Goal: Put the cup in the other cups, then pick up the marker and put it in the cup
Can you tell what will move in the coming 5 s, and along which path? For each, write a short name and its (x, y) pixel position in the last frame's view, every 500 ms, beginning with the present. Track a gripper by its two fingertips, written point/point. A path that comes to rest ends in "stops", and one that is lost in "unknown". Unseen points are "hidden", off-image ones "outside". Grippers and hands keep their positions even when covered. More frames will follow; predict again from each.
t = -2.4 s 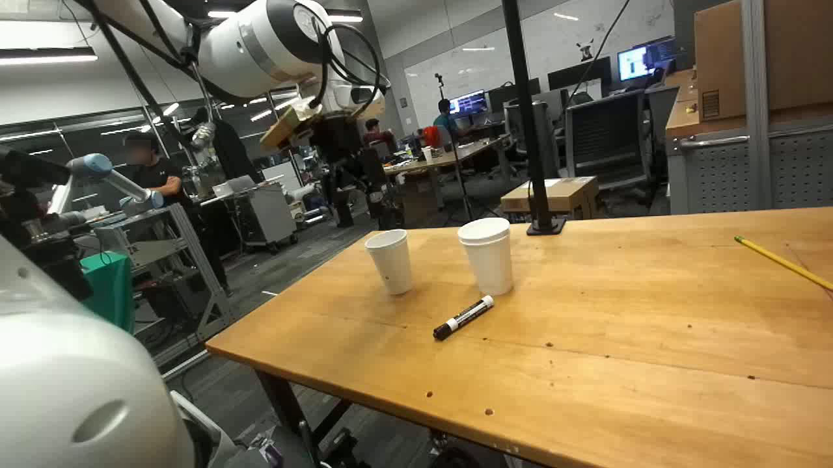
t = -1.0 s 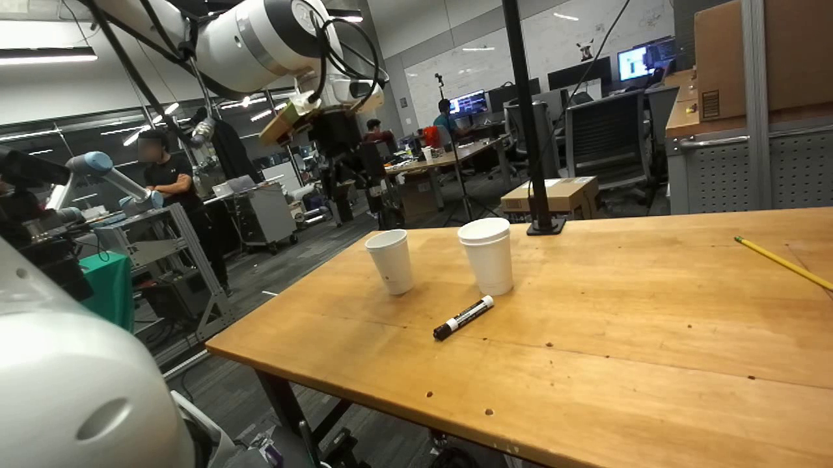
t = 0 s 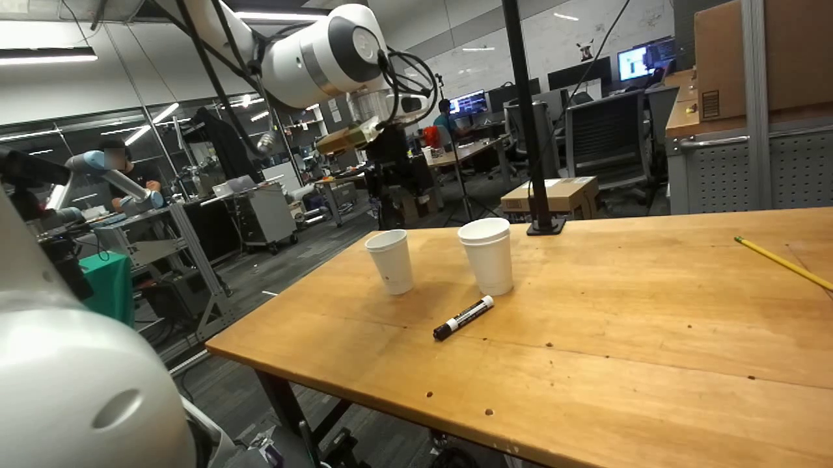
white paper cup: (488, 256) (488, 256) (488, 256) (488, 256) (489, 257) (490, 259) (484, 255) (462, 228) (437, 193) (413, 169) (387, 168)
gripper: (424, 216)/(392, 218) (470, 203)/(432, 205) (484, 214)/(442, 214) (485, 231)/(441, 230) (498, 246)/(452, 245) (489, 262)/(460, 261) (468, 263)/(465, 263) (447, 245)/(444, 245) (425, 194)/(423, 195) (399, 176)/(397, 177) (377, 178)/(374, 179)

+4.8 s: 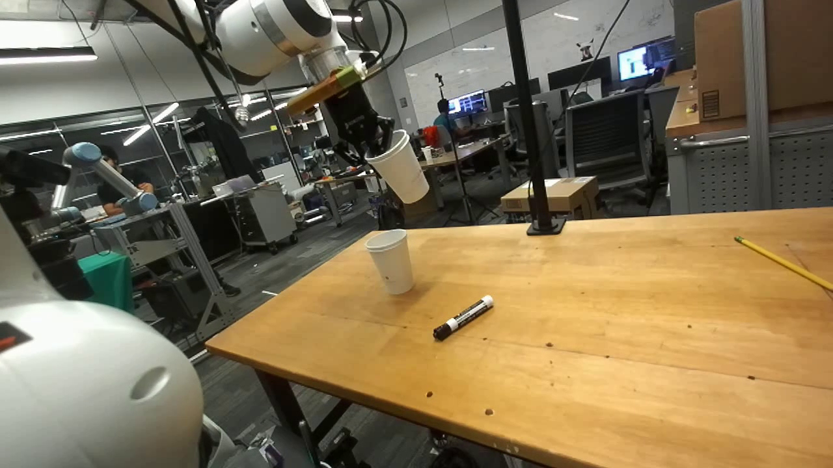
white paper cup: (400, 166) (366, 174) (329, 191) (343, 202) (355, 206) (365, 207) (376, 209) (388, 254) stops
gripper: (387, 176)/(384, 177) (353, 181)/(351, 183) (320, 198)/(317, 199) (331, 210)/(329, 211) (351, 206)/(349, 207) (366, 202)/(362, 204) (362, 204)/(360, 204) (363, 203)/(351, 208) (371, 195)/(340, 207) (398, 185)/(363, 199) (436, 167)/(404, 180)

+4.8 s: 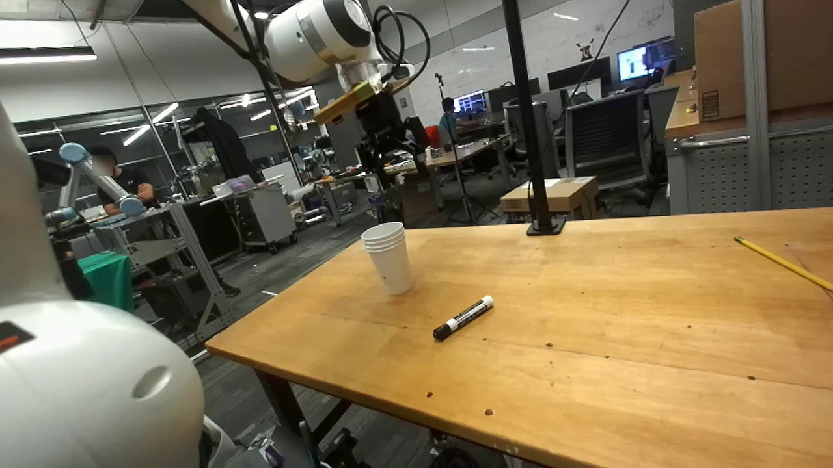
gripper: (425, 174)/(391, 188) (439, 161)/(411, 173) (452, 169)/(426, 180) (456, 201)/(428, 206) (451, 229)/(421, 227) (450, 254)/(416, 244) (451, 276)/(413, 262) (461, 282)/(417, 270) (463, 295)/(417, 285) (463, 297)/(416, 290) (473, 296)/(428, 293)

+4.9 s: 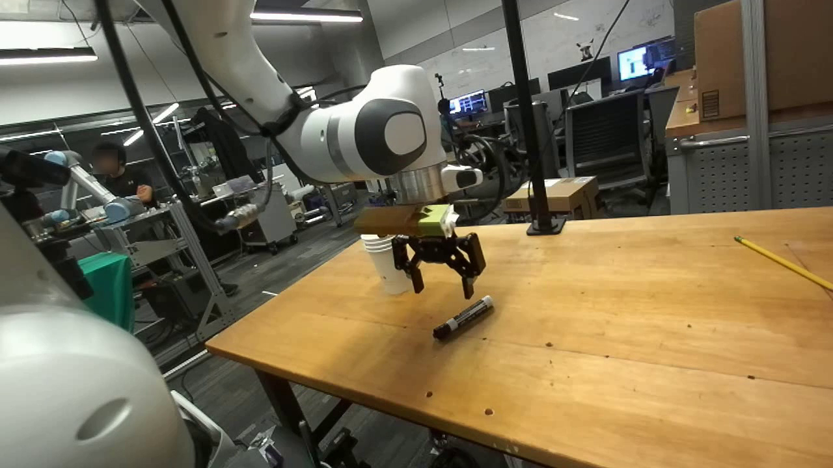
black and white marker: (463, 317) (463, 317) (463, 317) (464, 318) (469, 320) (470, 311) (472, 301) (460, 268) (435, 230) (405, 203) (393, 191)
gripper: (468, 296)/(421, 292) (485, 296)/(443, 295) (490, 307)/(450, 304) (487, 325)/(450, 319) (477, 332)/(459, 328) (469, 334)/(461, 332) (471, 320)/(463, 319) (462, 280)/(454, 280) (436, 237)/(429, 238) (402, 208)/(396, 209) (392, 197)/(387, 198)

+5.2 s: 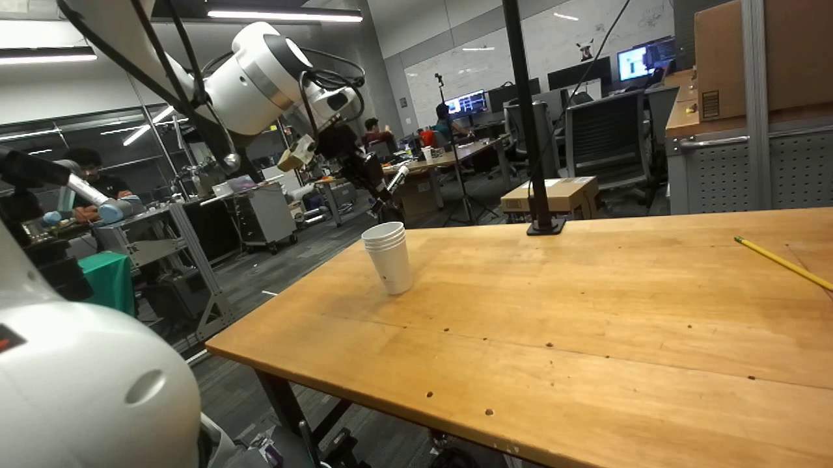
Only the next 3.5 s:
black and white marker: (391, 189) (378, 199) (375, 209) (375, 214) (382, 206) (390, 199) (394, 216) (394, 242)
gripper: (387, 198)/(383, 199) (374, 208)/(370, 208) (370, 219)/(366, 218) (371, 225)/(367, 224) (378, 214)/(374, 213) (387, 209)/(383, 208) (394, 209)/(387, 208) (399, 210)/(379, 207)

